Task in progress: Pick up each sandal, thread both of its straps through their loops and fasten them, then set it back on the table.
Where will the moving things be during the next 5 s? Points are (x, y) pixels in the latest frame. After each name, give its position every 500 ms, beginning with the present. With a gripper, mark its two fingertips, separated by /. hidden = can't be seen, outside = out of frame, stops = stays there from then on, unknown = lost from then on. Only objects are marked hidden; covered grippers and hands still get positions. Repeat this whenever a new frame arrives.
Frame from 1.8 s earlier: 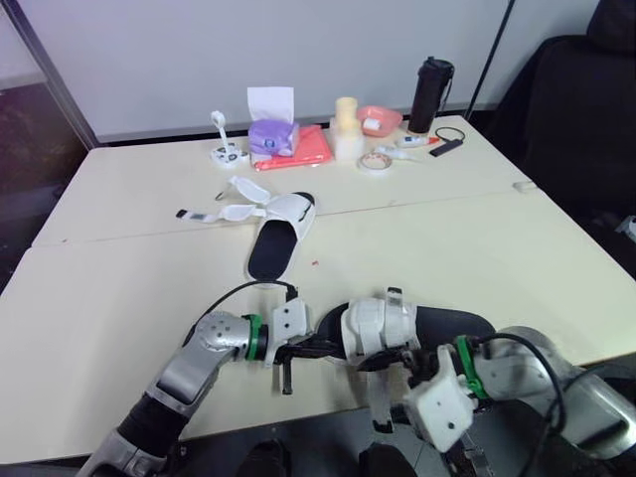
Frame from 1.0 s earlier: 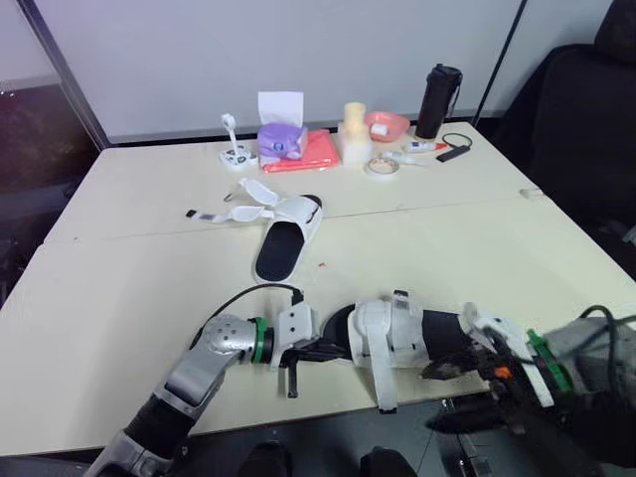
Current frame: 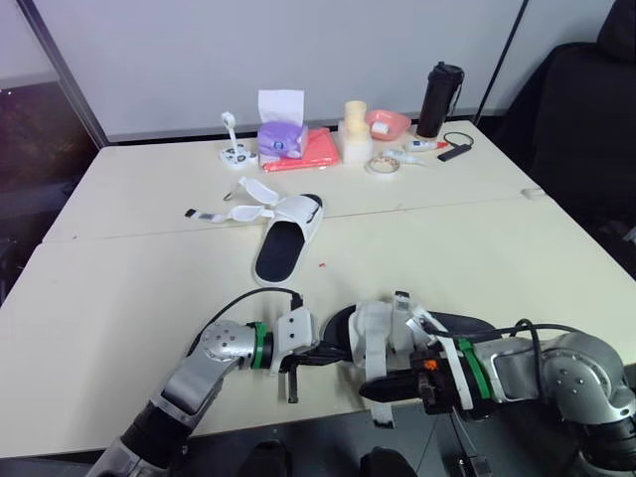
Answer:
white and black sandal: (407, 340) (412, 338) (412, 337) (413, 337) (413, 338) (414, 337) (414, 336) (409, 329) (400, 317) stops
right gripper: (361, 387)/(360, 393) (357, 308)/(355, 313) (356, 316)/(354, 321) (357, 325)/(355, 330) (360, 338)/(358, 343) (378, 341)/(378, 377) (400, 361)/(398, 416) (398, 366)/(386, 409) (386, 353)/(371, 389) (376, 355)/(372, 395) (377, 368)/(374, 381)

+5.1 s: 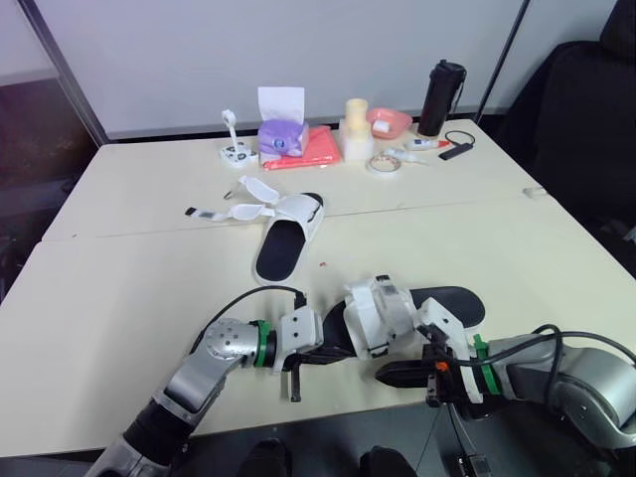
white and black sandal: (401, 317) (401, 318) (401, 318) (401, 317) (403, 319) (405, 323) (410, 328) stops
right gripper: (378, 372)/(375, 377) (393, 358)/(383, 386) (384, 348)/(375, 375) (370, 355)/(366, 375) (373, 366)/(373, 371) (384, 406)/(382, 411) (388, 407)/(386, 413) (378, 324)/(374, 333) (383, 281)/(370, 310) (399, 273)/(392, 317) (382, 331)/(399, 381)

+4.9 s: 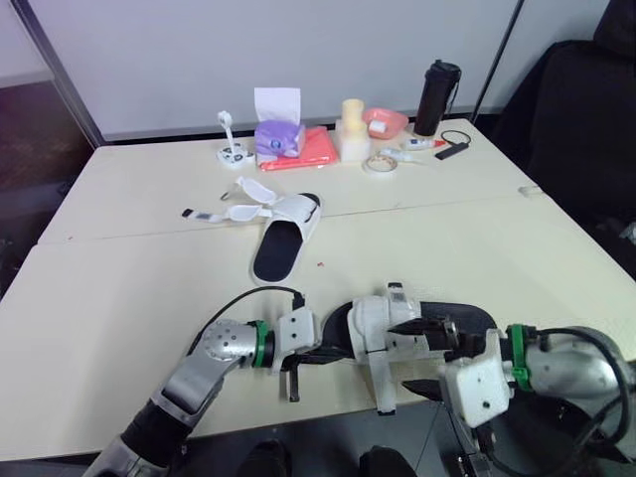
white and black sandal: (407, 329) (407, 329) (409, 330) (410, 331) (410, 331) (411, 331) (412, 330) (412, 324) (412, 317) (411, 310) (411, 308)
left gripper: (348, 352)/(345, 357) (347, 352)/(344, 357) (348, 352)/(345, 357) (350, 352)/(347, 357) (350, 352)/(347, 357) (350, 352)/(347, 356) (351, 350)/(349, 355) (350, 338)/(347, 343) (348, 324)/(345, 328) (346, 309)/(343, 313) (353, 296)/(350, 301)
right gripper: (387, 330)/(401, 384) (366, 337)/(389, 372) (366, 336)/(385, 372) (367, 334)/(381, 372) (365, 353)/(374, 374) (363, 364)/(367, 369) (362, 327)/(366, 332) (362, 314)/(366, 315) (363, 308)/(366, 305) (364, 301)/(366, 294) (365, 300)/(366, 291)

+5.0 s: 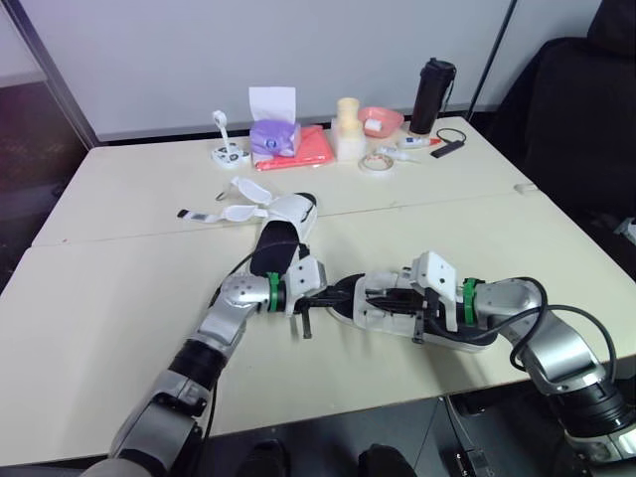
white and black sandal: (411, 308) (411, 307) (411, 305) (409, 296) (405, 286) (403, 284) (403, 284) (403, 284) (402, 284) stops
left gripper: (353, 295)/(350, 300) (353, 302)/(350, 307) (353, 306)/(350, 311) (353, 309)/(350, 314) stops
right gripper: (365, 300)/(366, 292) (364, 298)/(372, 275) (362, 292)/(375, 259) (359, 270)/(372, 239) (358, 261)/(365, 230) (361, 258)/(369, 232) (353, 271)/(358, 250) (353, 262)/(350, 256) (355, 257)/(352, 251) (357, 253)/(354, 247) (354, 249)/(351, 243)

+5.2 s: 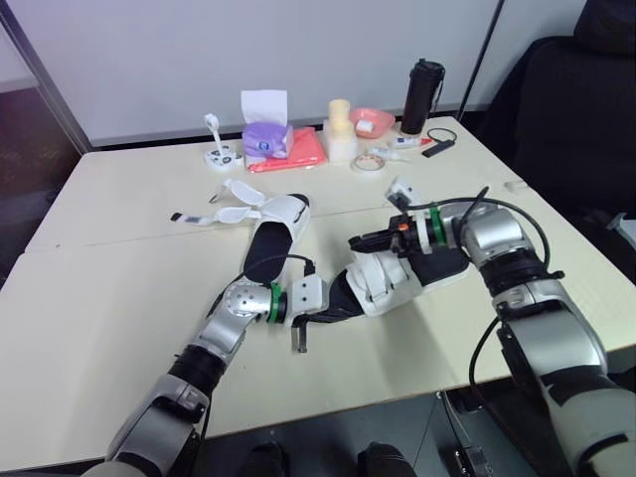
white and black sandal: (397, 279) (397, 280) (396, 280) (394, 279) (392, 278) (394, 278) (394, 278) (393, 277) (393, 277) (392, 277) (405, 239)
left gripper: (351, 313)/(348, 318) (350, 313)/(347, 318) (350, 313)/(347, 318) (349, 324)/(347, 327) (346, 325)/(344, 328) (332, 315)/(331, 318) (324, 304)/(323, 307) (324, 296)/(323, 300) (325, 297)/(324, 301) stops
right gripper: (351, 247)/(348, 241) (348, 257)/(351, 243) (345, 266)/(354, 245) (352, 241)/(365, 222) (393, 257)/(406, 238) (417, 273)/(429, 253) (413, 266)/(421, 252) (405, 258)/(407, 254) (401, 266)/(406, 260) (374, 268)/(381, 270) (382, 225)/(387, 228)

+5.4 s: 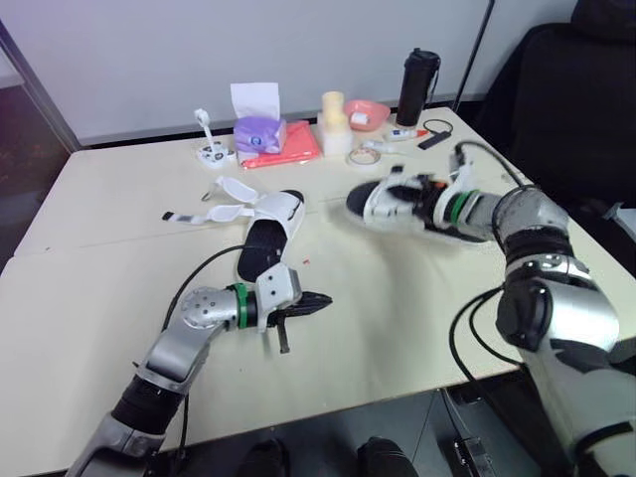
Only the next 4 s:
white and black sandal: (415, 209) (434, 228) (431, 222) (428, 227) (430, 240) (432, 244) (435, 246) stops
left gripper: (332, 298)/(331, 302) (334, 296)/(333, 300) (330, 297)/(329, 301) (329, 299)/(328, 303) (330, 296)/(329, 299) (312, 266)/(312, 269) (257, 216)/(287, 226) (267, 211)/(284, 217) (280, 199)/(287, 207)
right gripper: (389, 190)/(393, 194) (416, 194)/(419, 200) (418, 180)/(420, 189) (422, 165)/(420, 191) (433, 198)/(432, 208) (393, 219)/(392, 224) (383, 238)/(368, 275) (380, 242)/(362, 287) (375, 246)/(358, 291)

